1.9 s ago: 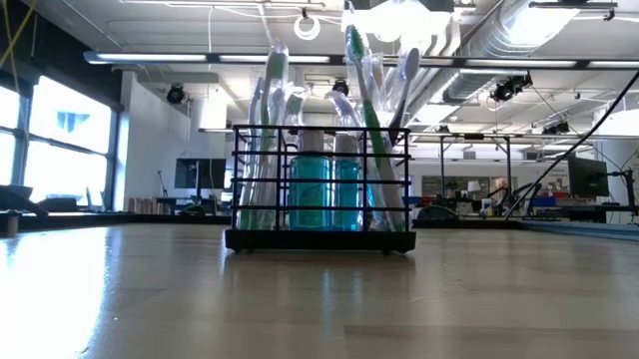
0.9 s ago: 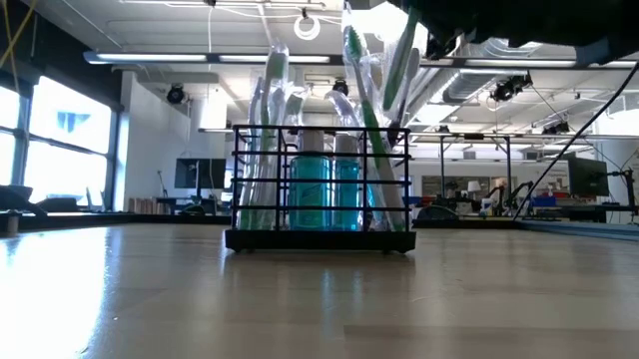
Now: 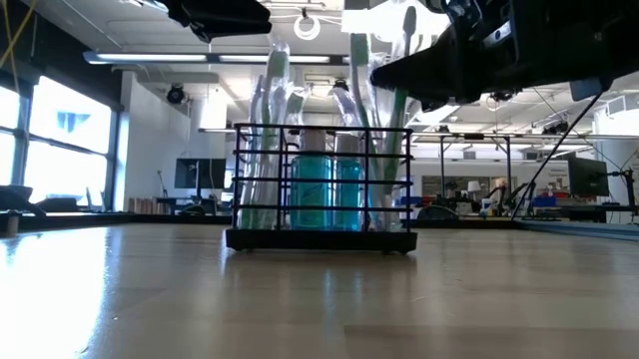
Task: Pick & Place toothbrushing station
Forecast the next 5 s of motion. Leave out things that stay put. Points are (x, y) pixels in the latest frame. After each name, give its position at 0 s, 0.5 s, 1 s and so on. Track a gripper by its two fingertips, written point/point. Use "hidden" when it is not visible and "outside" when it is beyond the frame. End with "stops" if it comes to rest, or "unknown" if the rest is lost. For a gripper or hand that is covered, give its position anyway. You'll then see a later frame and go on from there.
wrapped green toothbrush: (399, 114) (397, 130) (398, 130) (401, 130) stops
robot's left gripper: (274, 25)/(273, 15) (274, 26)/(272, 15) (272, 31)/(270, 21) (272, 32)/(270, 22) (272, 32)/(270, 22) (267, 7)/outside (254, 20)/(252, 13) (275, 32)/(276, 26) (300, 134)/(302, 130) (299, 177)/(297, 178) (296, 199)/(294, 201)
robot's right gripper: (373, 80)/(372, 81) (371, 96)/(370, 97) (374, 92)/(371, 96) (395, 48)/(374, 68) outside outside outside outside outside outside outside

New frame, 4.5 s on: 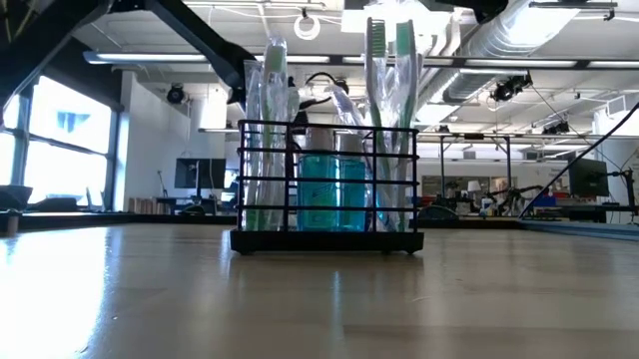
robot's left gripper: (299, 177)/(297, 178) (296, 199)/(294, 201) (303, 198)/(302, 201) (301, 214)/(301, 218) (289, 226)/(288, 228) (286, 230)/(286, 231) (278, 224)/(278, 224) (288, 154)/(288, 154) (303, 93)/(303, 93) (314, 15)/(314, 15) outside
robot's right gripper: outside outside outside outside outside outside outside outside outside outside/(460, 14) outside

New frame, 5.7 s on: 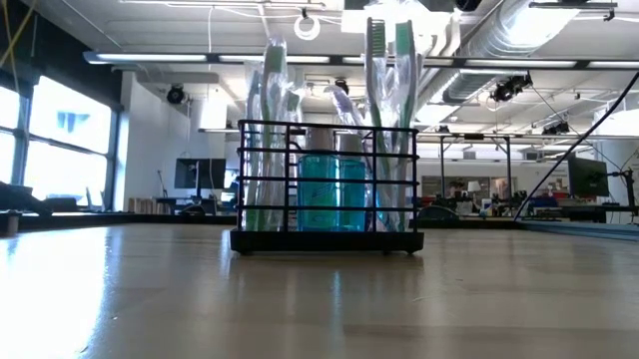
wrapped green toothbrush: hidden hidden hidden hidden (489, 22) (511, 16) (567, 4) (558, 9) (550, 17) hidden hidden

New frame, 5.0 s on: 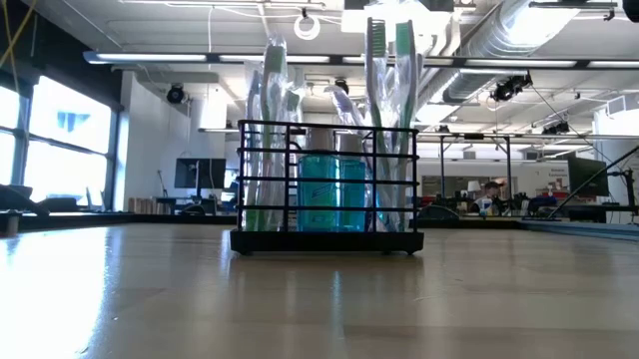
wrapped green toothbrush: hidden (500, 7) (459, 18) (401, 48) (380, 104) (382, 110) (384, 115) (385, 114) (386, 113) (389, 112) (395, 112)
robot's left gripper: outside outside (220, 7)/outside (222, 24)/(204, 7) (224, 33)/(205, 17) (245, 0)/outside outside outside outside outside outside
robot's right gripper: outside outside outside outside (357, 1)/(356, 2) (351, 17)/(349, 19) (348, 27)/(342, 34) (361, 11)/(346, 25) (371, 31)/(357, 42) (393, 28)/(380, 36) outside/(395, 8)

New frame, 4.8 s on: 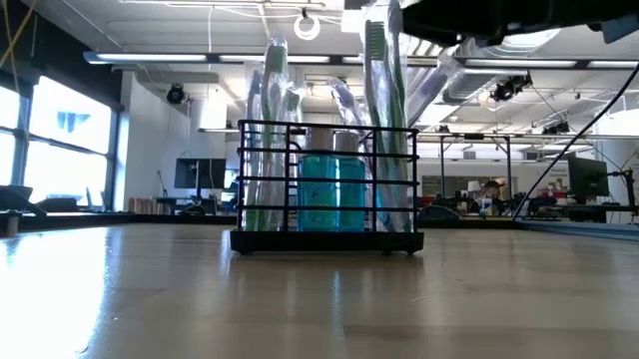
robot's left gripper: outside outside outside outside (293, 38)/(292, 21) (261, 120)/(255, 108) (253, 191)/(246, 188) (273, 213)/(267, 210) (275, 223)/(269, 221) (268, 246)/(262, 245) (264, 248)/(263, 248)
robot's right gripper: (404, 15)/(391, 24) outside outside outside outside outside outside outside outside outside outside

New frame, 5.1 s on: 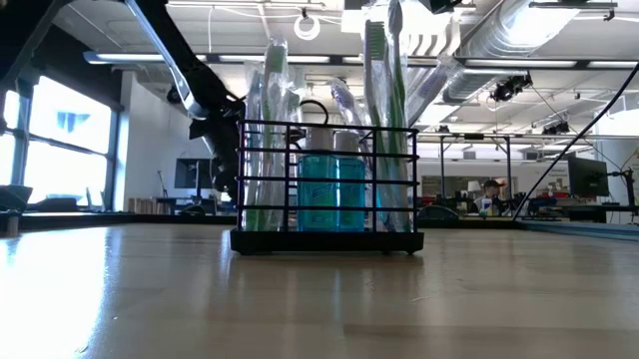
wrapped green toothbrush: hidden hidden hidden (272, 96) (276, 39) hidden hidden hidden (316, 20) (296, 13) (311, 34)
robot's left gripper: (263, 248)/(263, 248) (256, 239)/(256, 239) (248, 189)/(248, 189) (237, 104)/(237, 104) (223, 19)/(223, 20) outside outside outside outside outside outside

